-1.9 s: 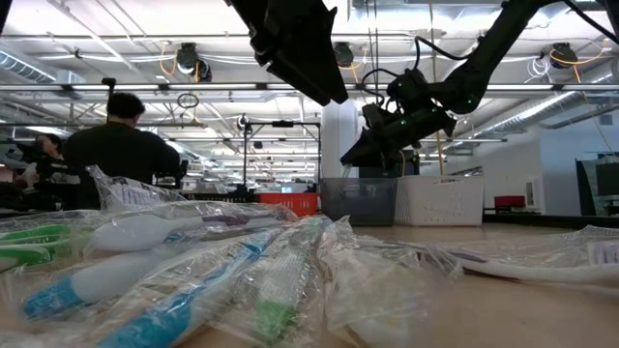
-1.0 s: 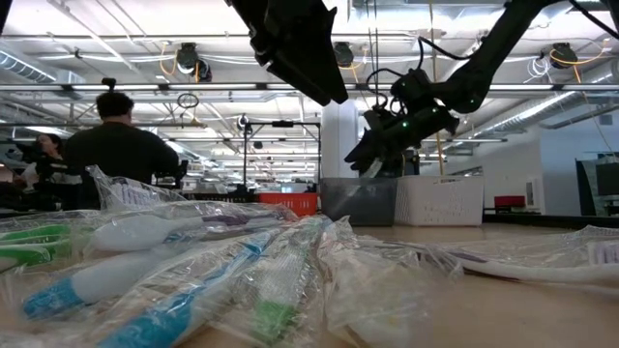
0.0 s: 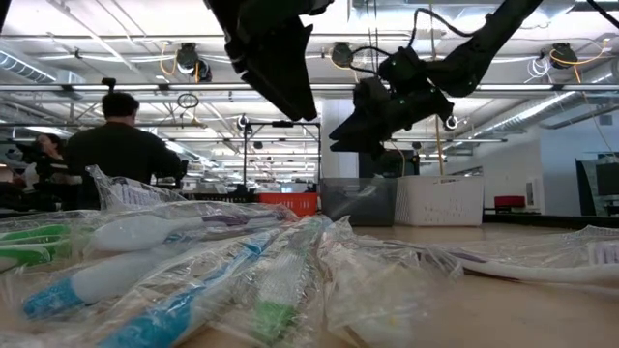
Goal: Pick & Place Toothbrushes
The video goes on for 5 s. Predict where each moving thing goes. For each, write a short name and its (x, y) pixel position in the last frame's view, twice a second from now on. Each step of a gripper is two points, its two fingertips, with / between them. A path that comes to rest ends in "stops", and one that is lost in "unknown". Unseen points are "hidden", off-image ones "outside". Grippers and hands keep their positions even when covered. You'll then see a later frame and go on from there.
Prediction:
wrapped blue toothbrush: (232, 232) (232, 232) (232, 232) (232, 232) (232, 232) (231, 232) (228, 233) (239, 212) (301, 152) (345, 101) (338, 69)
wrapped purple toothbrush: (184, 226) (184, 226) (184, 226) (184, 226) (184, 226) (183, 227) (179, 228) (162, 230) (160, 233) (169, 235) (169, 235)
wrapped green toothbrush: (58, 233) (58, 233) (58, 233) (58, 233) (58, 233) (58, 233) (58, 233) (61, 232) (85, 232) (106, 232) (106, 232)
robot's left gripper: (298, 119)/(311, 118) (275, 118)/(287, 115) (273, 110)/(284, 104) (271, 103)/(280, 95) (271, 102)/(280, 93) (272, 102)/(280, 94) (272, 102)/(281, 94) (277, 99)/(288, 88) (297, 90)/(312, 74) (322, 79)/(349, 60) (341, 64)/(372, 41)
robot's right gripper: (332, 136)/(333, 146) (349, 132)/(347, 144) (380, 157)/(372, 168) (355, 170)/(348, 177) (345, 212)/(342, 212) (336, 234)/(332, 233) (328, 236)/(328, 236) (340, 183)/(340, 183) (358, 58)/(358, 58) (362, 33)/(362, 33) outside

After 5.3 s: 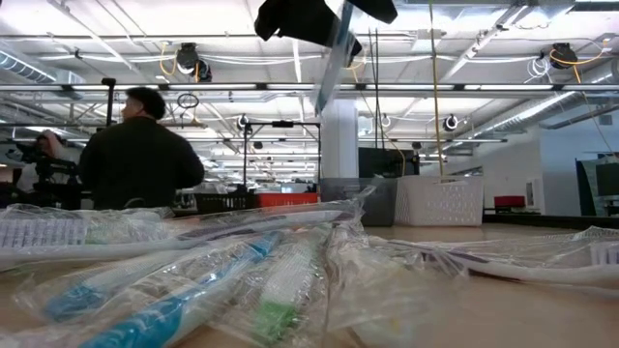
wrapped blue toothbrush: (337, 50) (349, 53) (347, 59) (325, 42) (317, 48) (316, 80) (305, 111) (295, 138) (289, 163) (288, 166) (286, 189)
robot's left gripper: (360, 49)/(391, 20) (372, 37)/(384, 26) (376, 33)/(377, 32) (351, 12)/(352, 11) (328, 51)/(329, 50) (321, 102)/(322, 102) (306, 122)/(307, 121) (298, 162)/(299, 162) (288, 178)/(289, 178) stops
robot's right gripper: outside outside outside outside outside outside (470, 5)/(448, 17) (459, 9)/(439, 21) stops

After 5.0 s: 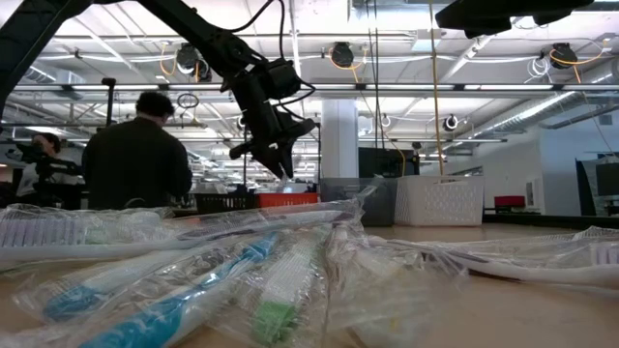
wrapped blue toothbrush: hidden hidden hidden hidden hidden hidden hidden hidden hidden (295, 45) (309, 24)
wrapped green toothbrush: (106, 232) (106, 232) (106, 232) (106, 232) (106, 232) (106, 232) (115, 232) (137, 214) (163, 184) (189, 155) (222, 139)
robot's left gripper: (284, 179)/(290, 178) (282, 180)/(295, 177) (274, 181)/(287, 177) (274, 178)/(286, 173) (265, 168)/(280, 163) (227, 168)/(244, 164) (180, 234)/(197, 234) (197, 241)/(199, 241) (228, 176)/(228, 176) (299, 44)/(300, 44) (323, 15)/(323, 14)
robot's right gripper: (459, 12)/(439, 23) (459, 12)/(439, 22) (460, 14)/(440, 25) (456, 17)/(437, 27) (456, 13)/(437, 25) (456, 13)/(437, 26) (456, 12)/(437, 25) (455, 11)/(437, 24) (455, 11)/(437, 24) outside/(432, 10) outside/(384, 8)

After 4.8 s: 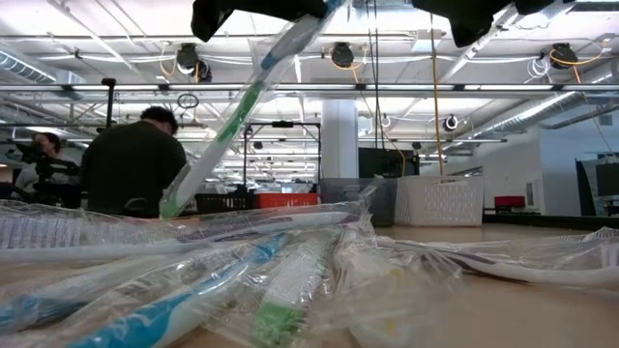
wrapped blue toothbrush: (309, 23) (309, 24) (308, 27) (307, 28) (306, 28) (308, 26) (322, 12) (333, 8) (336, 27) (331, 39) (326, 42)
wrapped green toothbrush: (222, 138) (221, 139) (225, 142) (204, 174) (182, 206) (164, 232) stops
robot's left gripper: (322, 15)/(323, 14) (323, 18)/(324, 16) (322, 16)/(323, 14) (320, 17)/(320, 16) (319, 19)/(321, 14) (313, 28)/(328, 5) (311, 23)/outside (297, 21)/(315, 5) (310, 8)/(327, 5) (321, 33)/(336, 34) (337, 49)/(342, 48)
robot's right gripper: outside/(413, 3) outside/(350, 14) outside outside outside outside outside outside outside outside (355, 3)/(355, 4)

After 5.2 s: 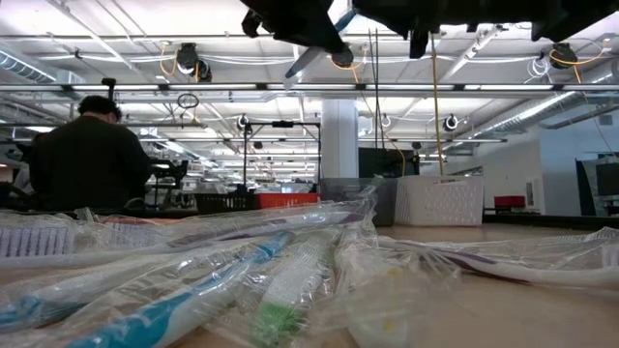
wrapped blue toothbrush: (324, 43) (313, 72) (302, 101) (297, 120) (290, 137) (283, 158) (281, 174) (278, 181) (275, 186) hidden hidden
robot's left gripper: (339, 48)/(341, 47) (322, 68)/(323, 68) (303, 112)/(304, 112) (301, 130)/(302, 130) (298, 145)/(298, 144) (284, 153)/(285, 152) (288, 173)/(289, 173) (284, 178)/(288, 176) (286, 178)/(289, 177) (287, 189)/(294, 187) (294, 183)/(306, 178)
robot's right gripper: (355, 5)/(355, 8) (356, 35)/(360, 46) (364, 50)/(367, 62) (383, 17)/(380, 35) (388, 12)/(383, 30) (384, 19)/(380, 34) (379, 28)/(376, 41) (380, 32)/(377, 44) (380, 33)/(377, 45) (379, 33)/(376, 45) (380, 50)/(377, 59)

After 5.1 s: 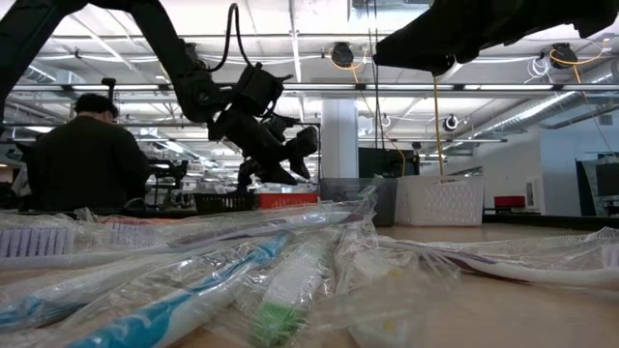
wrapped green toothbrush: (164, 232) (164, 232) (164, 232) (164, 232) (175, 231) (198, 225) (251, 131) (311, 34) (325, 22) (326, 31) (327, 39)
robot's left gripper: (298, 181)/(310, 176) (294, 155)/(305, 149) (270, 142)/(279, 130) (233, 183)/(241, 176) (217, 224)/(226, 221) (222, 224)/(223, 224) (250, 127)/(250, 127) (312, 13)/(312, 13) (322, 8)/(322, 8) (323, 9)/(323, 9) (321, 14)/(323, 11)
robot's right gripper: (379, 50)/(377, 60) (382, 56)/(379, 67) (381, 54)/(379, 67) (382, 56)/(380, 69) (383, 59)/(381, 72) (383, 60)/(382, 73) (385, 57)/(382, 71) (381, 38)/(377, 56) outside/(360, 17) outside outside

